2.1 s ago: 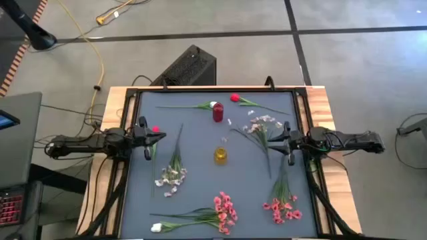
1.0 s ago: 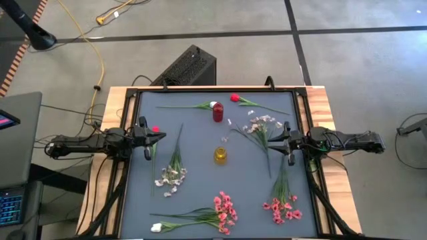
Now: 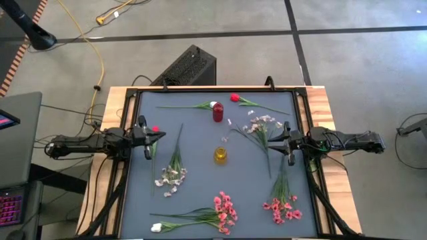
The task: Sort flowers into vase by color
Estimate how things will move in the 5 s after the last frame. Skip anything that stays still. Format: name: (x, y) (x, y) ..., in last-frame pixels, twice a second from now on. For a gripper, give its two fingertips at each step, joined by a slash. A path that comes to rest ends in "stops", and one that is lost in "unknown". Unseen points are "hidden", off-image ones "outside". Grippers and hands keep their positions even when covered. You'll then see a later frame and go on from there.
white blossom bunch: (259, 134) (259, 134) (259, 134) (259, 134) (259, 134) (259, 134) (259, 134) (259, 134) (259, 134) (250, 130) (247, 106)
robot's left gripper: (166, 135)/(166, 135) (165, 133)/(165, 133) (167, 133)/(167, 133) (180, 123)/(180, 123) (196, 140)/(196, 140) (193, 134)/(194, 139) stops
robot's right gripper: (269, 147)/(268, 141) (269, 145)/(269, 139) (273, 130)/(273, 125) (263, 131)/(265, 127) (265, 140)/(268, 137) (263, 143)/(269, 139) (264, 146)/(274, 141) (260, 151)/(269, 147) (263, 153)/(270, 150) (259, 144)/(260, 144) (254, 121)/(255, 121)

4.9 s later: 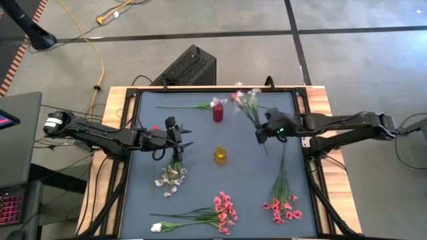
white blossom bunch: (248, 111) (247, 95) (249, 98) (246, 113) (234, 127) (228, 130) (221, 135) (221, 137) (222, 139) (230, 147) (238, 149)
robot's left gripper: (191, 132)/(193, 142) (192, 132)/(194, 141) (191, 122)/(194, 130) (192, 115)/(195, 124) (192, 115)/(194, 124) (193, 117)/(194, 126) (193, 118)/(194, 127) stops
robot's right gripper: (256, 127)/(257, 127) (248, 107)/(248, 106) (243, 97)/(243, 96) (231, 121)/(231, 120) (223, 134)/(223, 133) (221, 137)/(221, 136) (219, 140)/(219, 139) (219, 143)/(219, 140) (219, 147)/(218, 139) (224, 153)/(223, 143) (237, 154)/(236, 144)

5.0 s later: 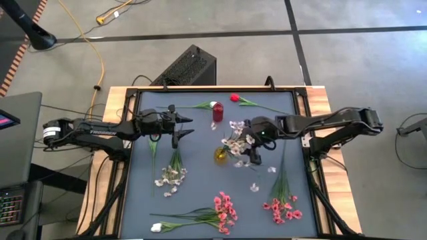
white blossom bunch: (238, 149) (239, 144) (240, 140) stops
robot's left gripper: (193, 121)/(194, 130) (193, 121)/(194, 130) (193, 121)/(194, 130) (193, 121)/(194, 130) (193, 121)/(194, 130) (193, 120)/(194, 129) (192, 119)/(194, 128) (177, 122)/(183, 128) (173, 135)/(178, 139) (172, 145)/(178, 149) (178, 151)/(181, 154)
robot's right gripper: (237, 154)/(236, 144) (250, 146)/(250, 135) (260, 132)/(261, 120) (261, 131)/(262, 119) (272, 156)/(270, 144) (284, 175)/(279, 164) (284, 180)/(278, 170) (279, 175)/(273, 166) (275, 169)/(268, 161) (273, 165)/(266, 157) (273, 162)/(265, 155)

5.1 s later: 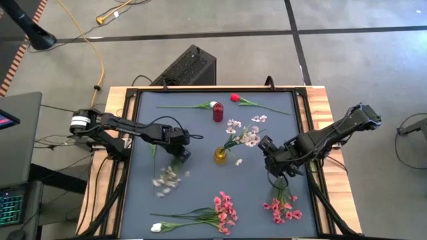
white blossom bunch: (172, 168) (175, 153) (182, 130) (190, 101) (194, 95) (198, 103) (197, 105) (196, 105) (203, 111) (222, 117) (256, 127)
robot's left gripper: (179, 151)/(181, 153) (189, 149)/(189, 149) (198, 123)/(198, 123) (203, 84)/(203, 84) (204, 78)/(204, 78) (209, 85)/(209, 85) (209, 86)/(209, 86) (209, 88)/(209, 89) (206, 75)/(208, 78) (184, 64)/(189, 73) (189, 87)/(191, 96)
robot's right gripper: (273, 162)/(265, 155) (273, 163)/(265, 155) (273, 165)/(266, 156) (267, 150)/(262, 145) (252, 131)/(249, 129) (231, 93)/(229, 92) (215, 76)/(213, 74) (215, 73)/(214, 72) (215, 82)/(215, 82) (238, 84)/(238, 83) (255, 121)/(255, 119)

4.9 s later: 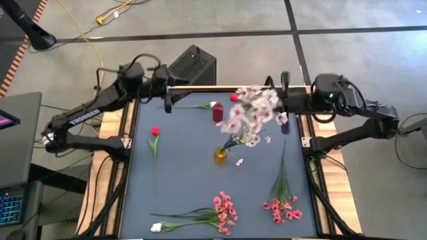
white blossom bunch: (254, 112) (267, 185) (240, 109) (232, 97) (230, 94) (228, 91) (225, 91) (219, 100) (212, 109) (207, 117) (206, 117)
robot's left gripper: (189, 83)/(191, 92) (195, 114)/(193, 126) (208, 114)/(207, 127) (228, 95)/(229, 108) (235, 97)/(235, 109) (235, 102)/(235, 106) (229, 95)/(229, 95) (203, 112)/(203, 112) (205, 126)/(205, 126) (216, 135)/(216, 135) (217, 134)/(217, 134)
robot's right gripper: (255, 107)/(255, 105) (254, 162)/(254, 160) (232, 122)/(232, 120) (230, 110)/(230, 108) (230, 110)/(230, 108) (230, 110)/(230, 107) (239, 109)/(240, 99) (255, 114)/(255, 102) (250, 116)/(251, 104) stops

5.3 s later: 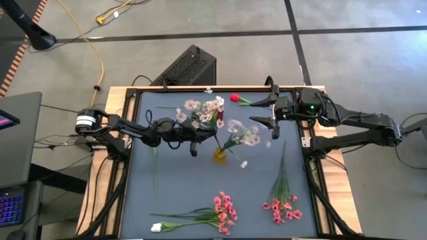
white blossom bunch: (206, 117) (202, 117) (202, 119) (207, 121) (211, 127) (217, 133) (215, 136) (213, 137) stops
robot's left gripper: (216, 132)/(216, 132) (211, 132)/(211, 132) (213, 133)/(213, 133) (216, 135)/(216, 136) (216, 139)/(216, 139) (220, 145)/(220, 145) (219, 148)/(219, 148) (217, 145)/(217, 151) (202, 141)/(202, 149) (177, 129)/(178, 136) (169, 106)/(171, 112)

